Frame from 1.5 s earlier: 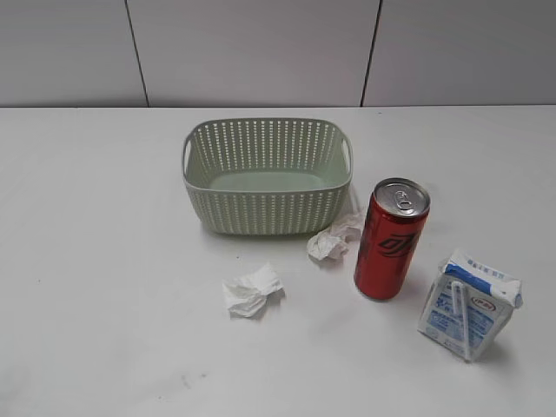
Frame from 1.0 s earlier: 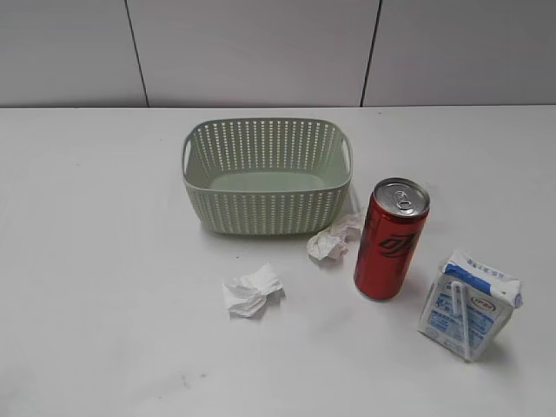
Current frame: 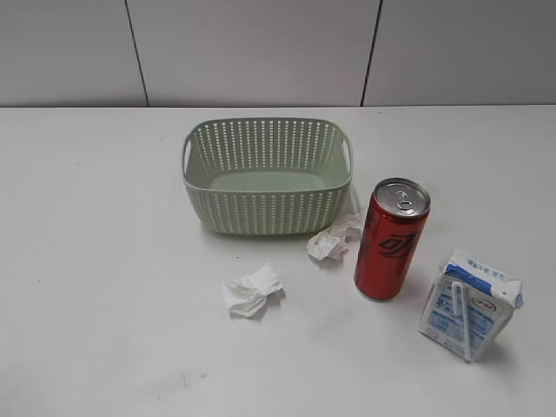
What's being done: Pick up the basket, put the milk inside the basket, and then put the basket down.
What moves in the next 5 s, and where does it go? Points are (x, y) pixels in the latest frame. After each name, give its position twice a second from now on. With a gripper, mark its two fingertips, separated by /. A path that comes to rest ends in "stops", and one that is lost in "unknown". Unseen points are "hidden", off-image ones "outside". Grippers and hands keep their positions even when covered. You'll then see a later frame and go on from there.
green plastic basket: (268, 175) (268, 175) (268, 175) (268, 175) (268, 175) (268, 175) (268, 175) (269, 176) (276, 176) (250, 141) (203, 165)
robot's left gripper: outside outside outside (53, 68)/(104, 70) (139, 116)/(185, 120) (164, 152)/(207, 155) (172, 170)/(210, 172) (183, 178)/(212, 178) (202, 179)/(202, 179) (173, 143)/(173, 143) (114, 151)/(114, 151)

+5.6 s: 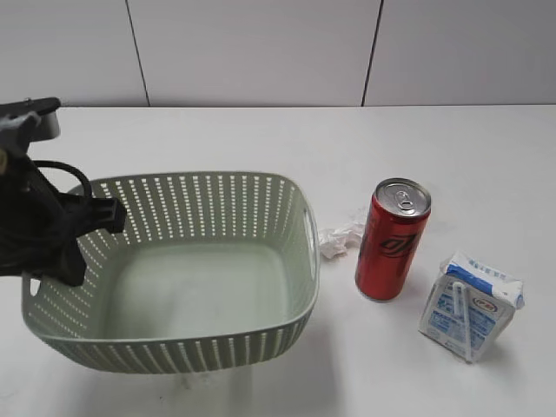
green plastic basket: (174, 271) (180, 309) (182, 307) (186, 309) (196, 324) (206, 320) (212, 311) (213, 308) (213, 308) (213, 308) (212, 312)
blue and white milk carton: (470, 306) (470, 306) (470, 306) (470, 306) (470, 304) (469, 301) (487, 262) (477, 157) (330, 198) (252, 244) (236, 291)
robot's left gripper: (75, 273)/(75, 273) (84, 311)/(84, 311) (88, 307)/(88, 307) (90, 306)/(90, 306) (104, 329)/(104, 329) (116, 319)/(116, 319) (124, 311)/(124, 311) (125, 310)/(125, 310) (125, 310)/(125, 310) (126, 311)/(126, 311) (123, 315)/(123, 315)
robot's right gripper: outside outside (538, 320)/outside (488, 305)/(514, 258) (453, 321)/(472, 275) (457, 309)/(467, 285) (477, 287)/(489, 261) (494, 132)/(509, 102) (300, 204)/(312, 170) (222, 262)/(238, 234) (213, 298)/(230, 254)

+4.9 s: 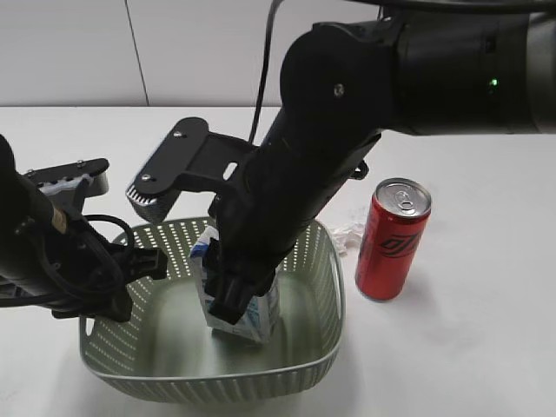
green plastic basket: (214, 308) (208, 323) (203, 332) (199, 339) (195, 344) (194, 347) (194, 347) (201, 336) (208, 194) (229, 168) (253, 165)
blue and white milk carton: (238, 285) (230, 310) (226, 317) (222, 324) (219, 330) (218, 333) (218, 333) (225, 322) (229, 184) (245, 158) (264, 155)
robot's left gripper: (126, 311)/(126, 311) (119, 321)/(119, 321) (113, 328)/(113, 328) (105, 338)/(105, 338) (102, 341)/(102, 341) (101, 342)/(101, 342) (101, 342)/(101, 342) (108, 334)/(108, 334) (124, 196)/(124, 196) (158, 143)/(158, 143) (183, 169)/(183, 169)
robot's right gripper: (217, 292)/(229, 261) (207, 280)/(229, 224) (300, 169)/(341, 135) (508, 129)/outside outside outside outside outside stops

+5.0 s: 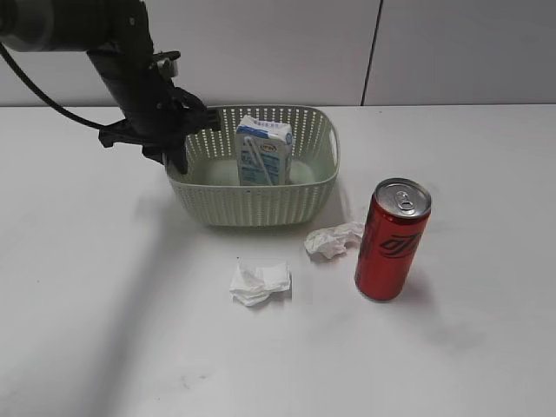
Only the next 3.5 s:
robot's left gripper: (183, 169)/(183, 169) (166, 172)/(210, 168) (56, 95)/(114, 89) outside outside outside outside outside

